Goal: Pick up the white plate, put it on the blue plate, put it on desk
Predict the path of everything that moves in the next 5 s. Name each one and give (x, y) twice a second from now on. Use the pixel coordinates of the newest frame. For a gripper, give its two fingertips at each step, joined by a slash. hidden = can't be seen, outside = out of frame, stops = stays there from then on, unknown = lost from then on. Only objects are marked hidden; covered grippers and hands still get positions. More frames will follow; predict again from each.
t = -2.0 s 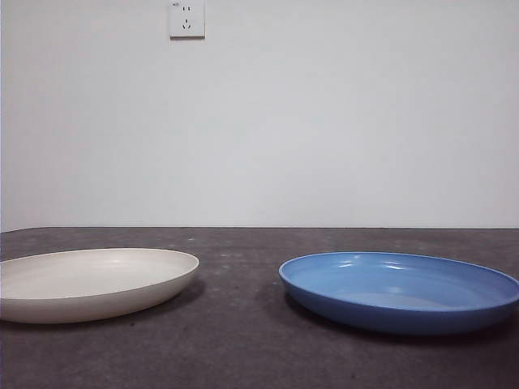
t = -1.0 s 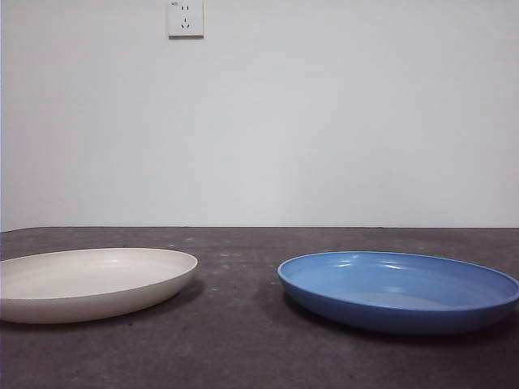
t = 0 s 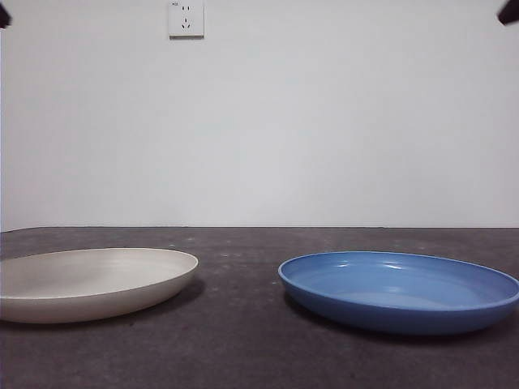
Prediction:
white plate: (84, 285) (84, 285) (84, 285) (84, 285) (84, 285) (84, 285) (84, 285) (84, 285) (84, 285) (85, 285) (102, 267)
left gripper: (73, 0)/(10, 23) (126, 0)/(58, 7) (117, 0)/(45, 23) (94, 14)/(25, 54) (56, 50)/(0, 101) (45, 171)/(0, 212) (42, 230)/(0, 268) (51, 234)/(0, 273) (53, 239)/(0, 277) (44, 253)/(0, 284) (32, 257)/(12, 269)
right gripper: (442, 0)/(500, 19) outside outside (447, 0)/(507, 29) (448, 0)/(508, 32) (441, 0)/(500, 30) stops

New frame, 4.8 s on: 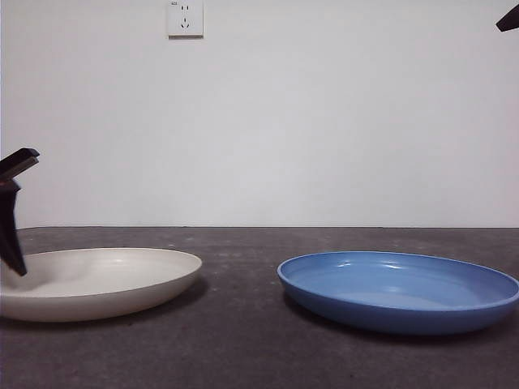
white plate: (88, 284) (118, 245) (179, 188) (314, 170) (392, 234) (403, 260) (402, 267) (397, 275) stops
left gripper: (24, 275)/(0, 287) (42, 235)/(26, 247) (95, 179)/(88, 191) (222, 164)/(223, 180) (289, 213)/(280, 229) (300, 236)/(288, 249) (299, 244)/(287, 253) (334, 227)/(278, 255) (335, 175)/(263, 217) (314, 104)/(237, 149) outside

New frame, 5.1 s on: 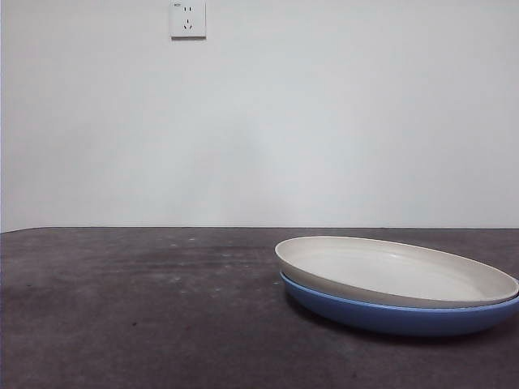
white plate: (396, 276) (396, 276) (396, 276) (396, 276) (396, 276) (396, 276) (395, 276) (390, 276) (365, 246) (296, 214) (248, 256)
blue plate: (400, 293) (400, 293) (400, 293) (400, 293) (400, 293) (400, 293) (400, 293) (396, 290) (374, 258) (304, 226) (257, 272)
right gripper: outside outside outside (489, 150)/(517, 183) (449, 191)/(517, 222) (422, 240)/(515, 266) (445, 280)/(504, 281) (467, 289)/(494, 281) (449, 239)/(470, 236) (384, 203)/(406, 205) (343, 243)/(364, 244)

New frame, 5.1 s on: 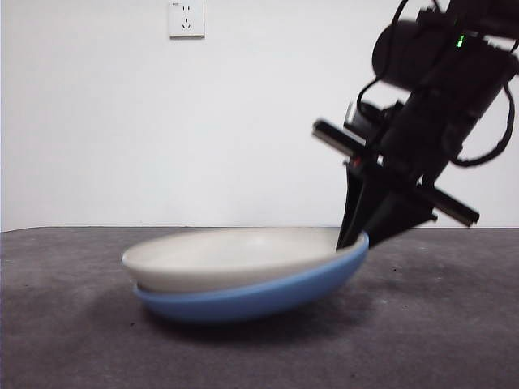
white plate: (242, 263) (245, 277) (248, 281) stops
blue plate: (251, 279) (252, 293) (253, 297) stops
right gripper: (338, 250)/(360, 250) (332, 270)/(362, 269) (309, 219)/(383, 257) (353, 75)/(438, 131) outside outside outside outside outside outside outside

